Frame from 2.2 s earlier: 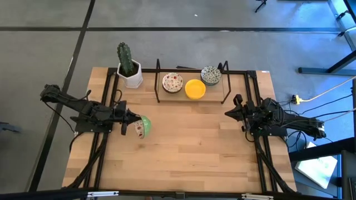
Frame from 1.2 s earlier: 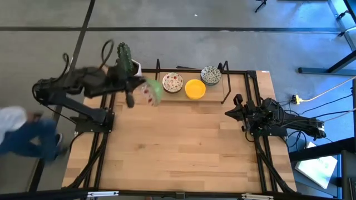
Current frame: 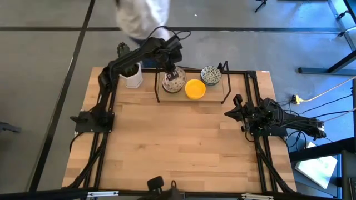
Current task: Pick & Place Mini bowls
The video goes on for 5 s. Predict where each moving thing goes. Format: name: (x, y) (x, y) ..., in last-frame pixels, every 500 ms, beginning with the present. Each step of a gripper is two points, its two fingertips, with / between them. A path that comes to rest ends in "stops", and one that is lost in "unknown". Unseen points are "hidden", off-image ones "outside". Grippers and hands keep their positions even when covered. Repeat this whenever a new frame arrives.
robot's left gripper: (172, 71)/(172, 71) (171, 75)/(171, 76) (171, 77)/(171, 78) (170, 77)/(170, 77) (171, 76)/(171, 78) (171, 70)/(173, 76) (171, 68)/(173, 75) (154, 61)/(154, 63) (118, 79)/(118, 79) (136, 106)/(136, 106) (141, 119)/(141, 119)

